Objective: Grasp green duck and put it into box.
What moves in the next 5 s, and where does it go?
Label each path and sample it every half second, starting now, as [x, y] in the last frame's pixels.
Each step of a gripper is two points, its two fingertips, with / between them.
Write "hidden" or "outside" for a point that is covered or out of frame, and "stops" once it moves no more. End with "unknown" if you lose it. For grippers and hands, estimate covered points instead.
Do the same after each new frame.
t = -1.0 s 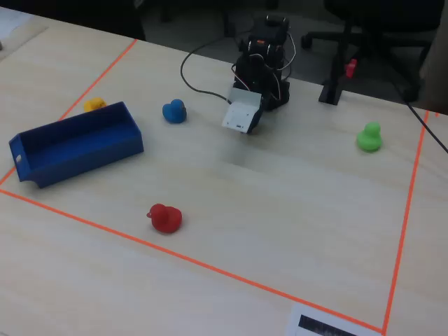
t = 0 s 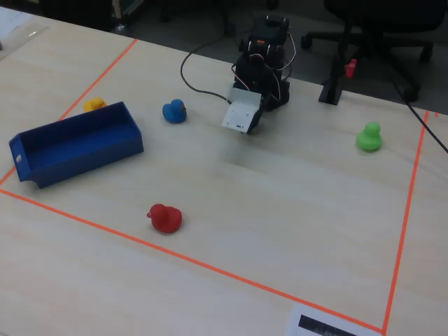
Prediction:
black robot gripper: [246, 132]/[250, 133] [246, 132]/[250, 133] [246, 132]/[250, 133] [246, 132]/[250, 133] [254, 128]/[258, 130] [293, 112]/[298, 113] [332, 95]/[339, 96] [356, 115]/[374, 119] [358, 124]/[380, 129] [356, 131]/[378, 136] [353, 136]/[374, 140]

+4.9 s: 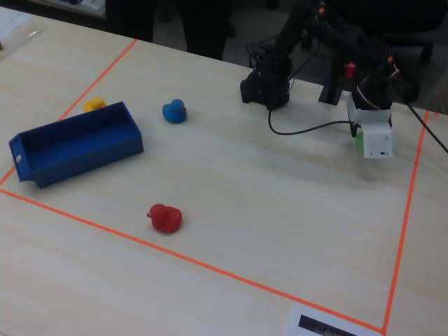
green duck: [369, 138] hidden hidden [156, 96] [78, 94] [72, 115] [67, 134] [63, 145] [63, 152] stops
black robot gripper: [354, 136]/[376, 141] [350, 132]/[367, 135] [288, 119]/[302, 125] [151, 97]/[160, 108] [75, 95]/[77, 105] [71, 116]/[72, 126] [68, 132]/[69, 142] [71, 131]/[74, 142] [67, 119]/[70, 131] [169, 102]/[176, 106] [240, 123]/[244, 125]

